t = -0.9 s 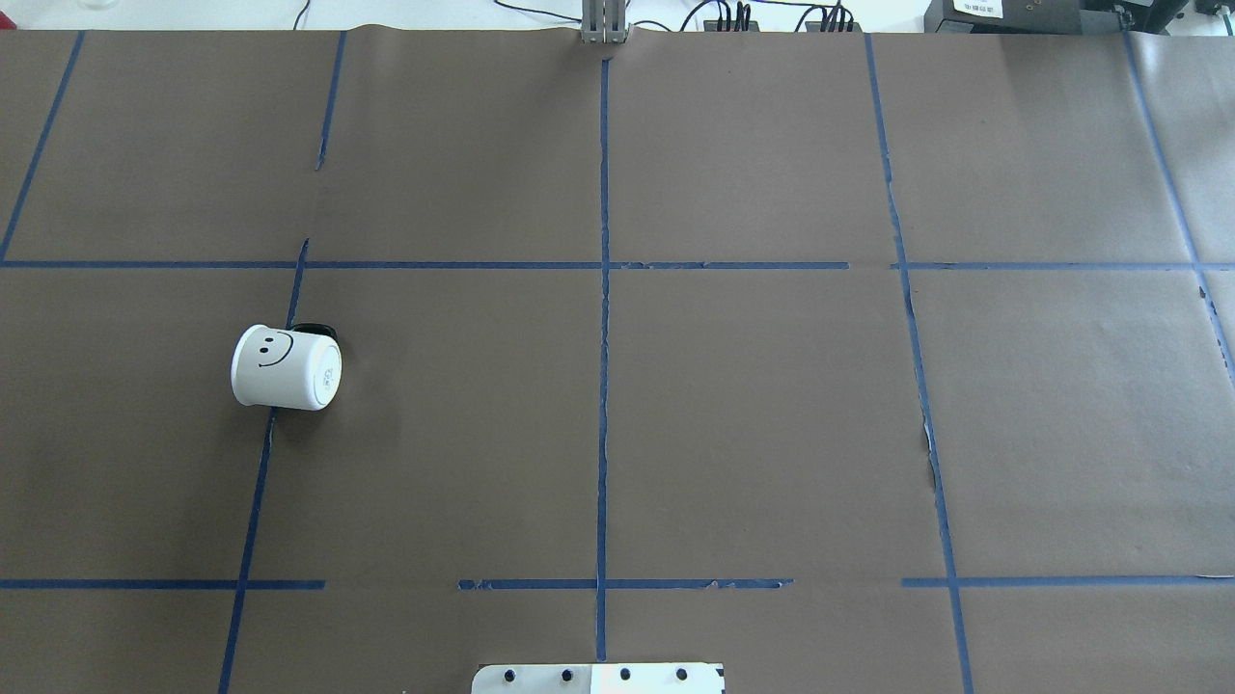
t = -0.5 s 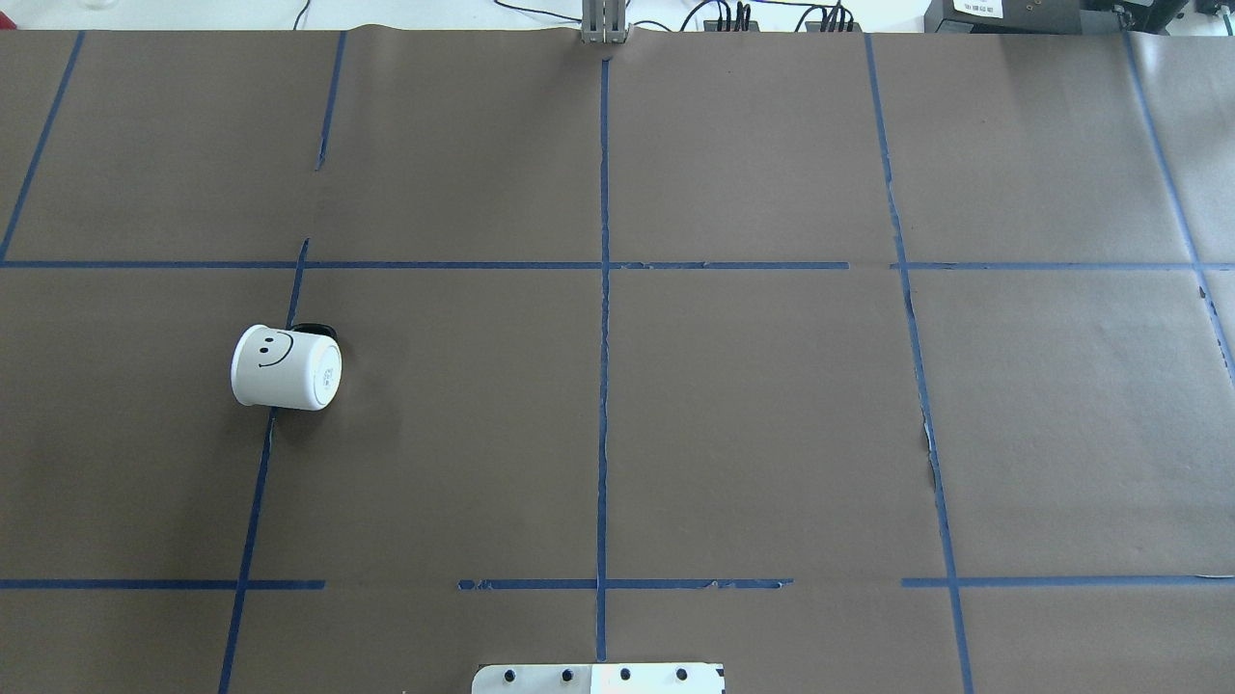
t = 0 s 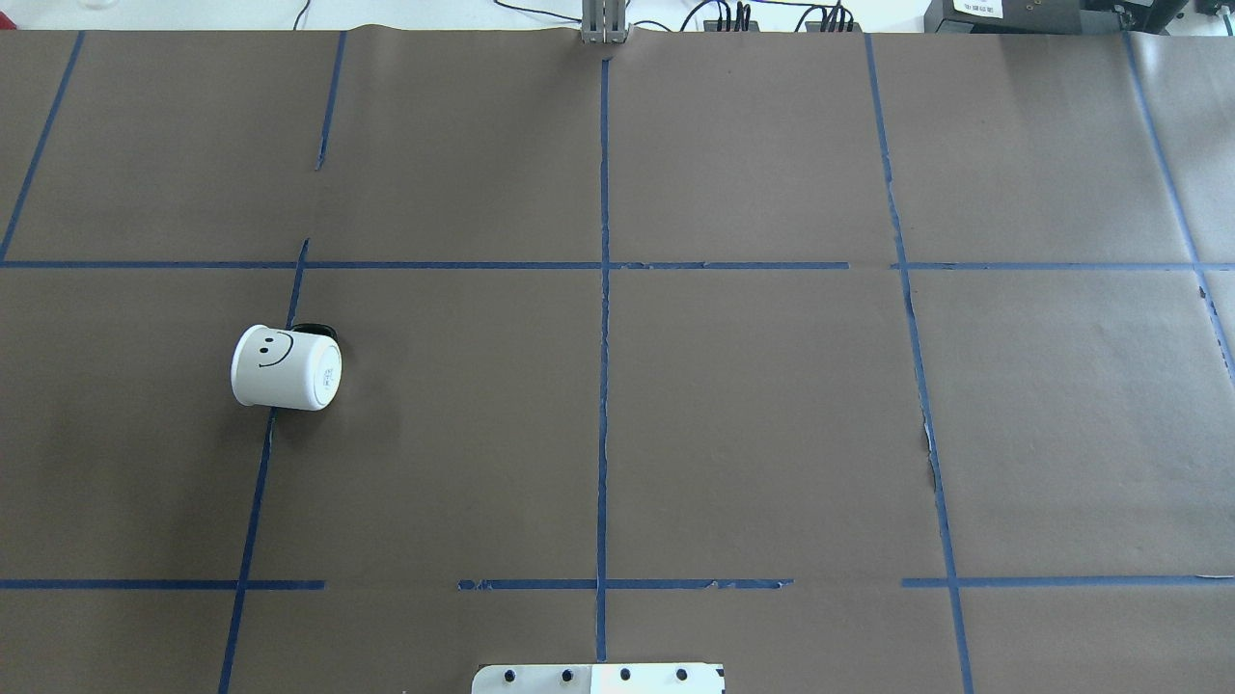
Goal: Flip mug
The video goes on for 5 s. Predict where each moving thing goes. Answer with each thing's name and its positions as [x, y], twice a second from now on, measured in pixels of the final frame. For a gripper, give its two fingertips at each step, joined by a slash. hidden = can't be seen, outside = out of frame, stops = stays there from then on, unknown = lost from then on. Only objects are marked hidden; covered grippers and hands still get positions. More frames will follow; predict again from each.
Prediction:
white smiley mug with black handle: [288, 366] [288, 366] [288, 366] [288, 366] [288, 366] [296, 371] [323, 361] [364, 339] [434, 305] [513, 286] [549, 321]
black robot gripper: outside outside [158, 326]/[154, 337] [193, 328]/[188, 341] [250, 331]/[243, 347] [292, 351]/[287, 365] [328, 350]/[324, 360] [370, 325]/[366, 334] [451, 285]/[445, 295] [542, 263]/[533, 273] [572, 298]/[566, 308]

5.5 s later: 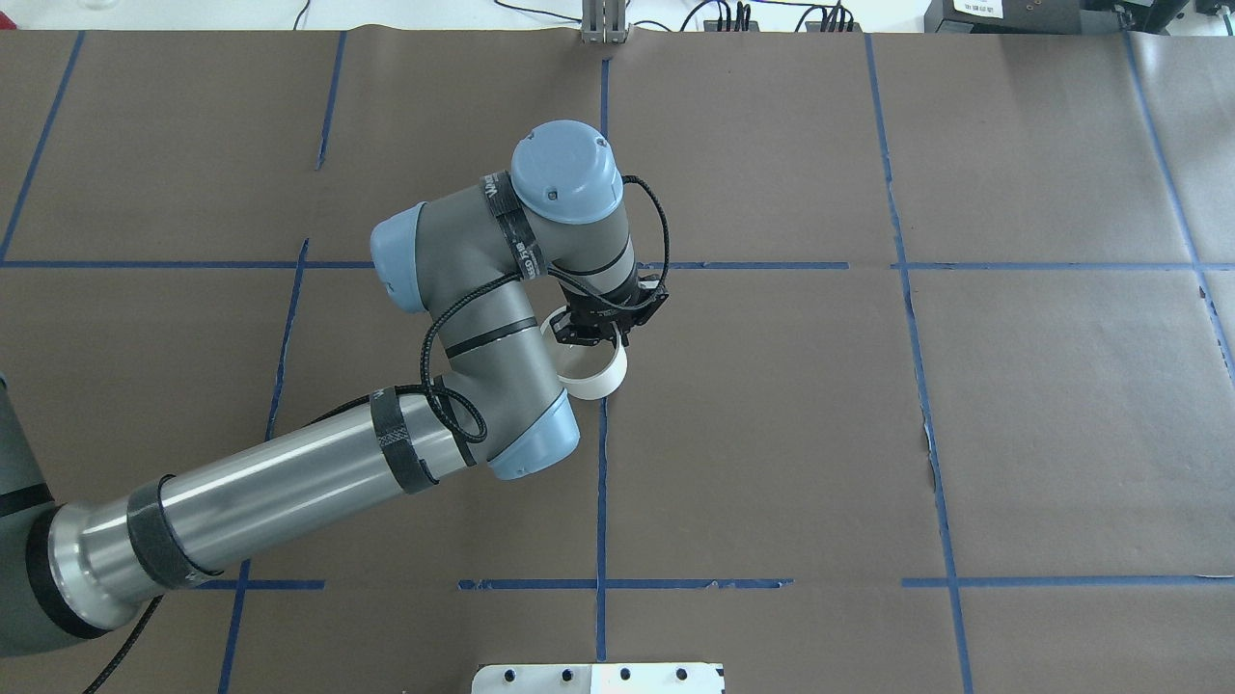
black robot gripper: [606, 335]/[602, 347] [564, 308]/[520, 320] [522, 280]/[438, 294] [251, 237]/[215, 232] outside outside outside outside outside outside outside

